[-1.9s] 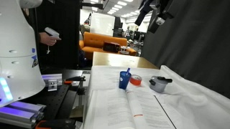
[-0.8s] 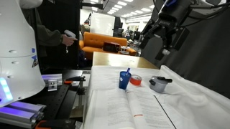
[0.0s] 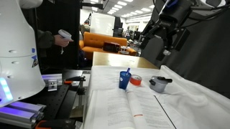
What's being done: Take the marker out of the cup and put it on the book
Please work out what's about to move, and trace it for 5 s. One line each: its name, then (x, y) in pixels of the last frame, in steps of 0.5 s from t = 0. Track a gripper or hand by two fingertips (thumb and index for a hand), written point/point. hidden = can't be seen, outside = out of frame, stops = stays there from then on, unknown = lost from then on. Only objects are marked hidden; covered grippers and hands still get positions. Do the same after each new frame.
human hand on the right: (65, 37)/(73, 40) (66, 37)/(74, 40) (66, 37)/(74, 41) (71, 37)/(79, 40) (74, 37)/(81, 40) (72, 39)/(81, 42) (81, 42)/(88, 45) (73, 40)/(80, 43) (63, 39)/(72, 45) (66, 40)/(74, 45) (72, 41)/(79, 45)

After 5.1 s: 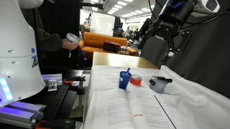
human hand on the right: (73, 42)/(79, 45) (62, 38)/(71, 42) (52, 39)/(60, 44) (53, 42)/(62, 47) (59, 45)/(68, 49) (72, 51)/(79, 54) (76, 54)/(84, 56) (79, 52)/(86, 54) (74, 50)/(82, 52) (67, 48)/(76, 51) (66, 47)/(75, 49)
gripper: (163, 62)/(141, 50) (163, 62)/(141, 50) (163, 62)/(141, 50) (163, 62)/(141, 50) (163, 62)/(141, 50) (163, 62)/(141, 50) (163, 62)/(141, 50) (163, 62)/(141, 50) (174, 66)/(148, 57) (179, 69)/(151, 62) (178, 70)/(151, 62)

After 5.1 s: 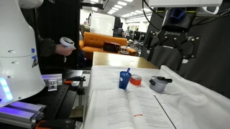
human hand on the right: (67, 46)/(76, 49) (74, 47)/(81, 49) (65, 49)/(74, 53) (75, 49)/(83, 51) (72, 46)/(79, 48) (55, 41)/(62, 44) (53, 45)/(59, 49) (57, 47)/(62, 51) (65, 47)/(70, 51) (68, 46)/(72, 49) (65, 45)/(70, 48)
gripper: (178, 69)/(151, 62) (178, 69)/(151, 61) (179, 69)/(151, 62) (182, 68)/(154, 62) (183, 69)/(155, 64) (183, 69)/(156, 64) (183, 69)/(156, 64) (183, 69)/(156, 64) (179, 72)/(153, 66) (180, 80)/(157, 75) (182, 82)/(161, 77)

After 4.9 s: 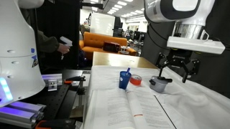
human hand on the right: (65, 45)/(70, 48) (64, 46)/(68, 48) (61, 47)/(65, 49) (68, 48)/(72, 51) (67, 48)/(71, 51) (68, 50)/(73, 52) (69, 50)/(74, 53) (69, 50)/(74, 53) (67, 48)/(72, 52) (67, 48)/(74, 53) (68, 50)/(77, 54)
gripper: (183, 82)/(161, 77) (182, 81)/(160, 76) (181, 81)/(160, 76) (180, 81)/(159, 76) (178, 79)/(158, 75) stops

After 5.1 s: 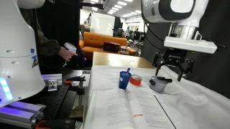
human hand on the right: (69, 50)/(77, 55) (73, 48)/(81, 52) (70, 48)/(79, 52) (68, 48)/(76, 52) (63, 48)/(71, 51) (63, 51)/(72, 56) (63, 50)/(72, 55) (62, 46)/(72, 51) (62, 44)/(72, 49) (63, 45)/(72, 50) (63, 46)/(71, 53)
gripper: (178, 80)/(157, 75) (178, 80)/(158, 75) (178, 77)/(158, 73) (177, 76)/(158, 72) (175, 73)/(156, 69) (174, 73)/(156, 70) (175, 78)/(156, 74) (179, 74)/(160, 71) (177, 72)/(159, 70) (176, 73)/(158, 71) (171, 76)/(154, 74)

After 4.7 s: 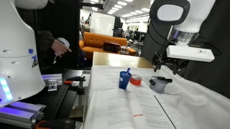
human hand on the right: (63, 45)/(71, 52) (63, 47)/(71, 53) (63, 47)/(72, 52) (63, 47)/(72, 52) (65, 47)/(74, 51) (65, 47)/(74, 51) (64, 47)/(73, 50) (62, 44)/(69, 48) (56, 37)/(61, 42) (52, 33)/(56, 40) (59, 44)/(63, 49)
gripper: (173, 74)/(156, 72) (171, 80)/(153, 76) (174, 80)/(155, 75) (174, 80)/(155, 75) (175, 80)/(155, 75) (176, 79)/(157, 75) (174, 78)/(156, 74) stops

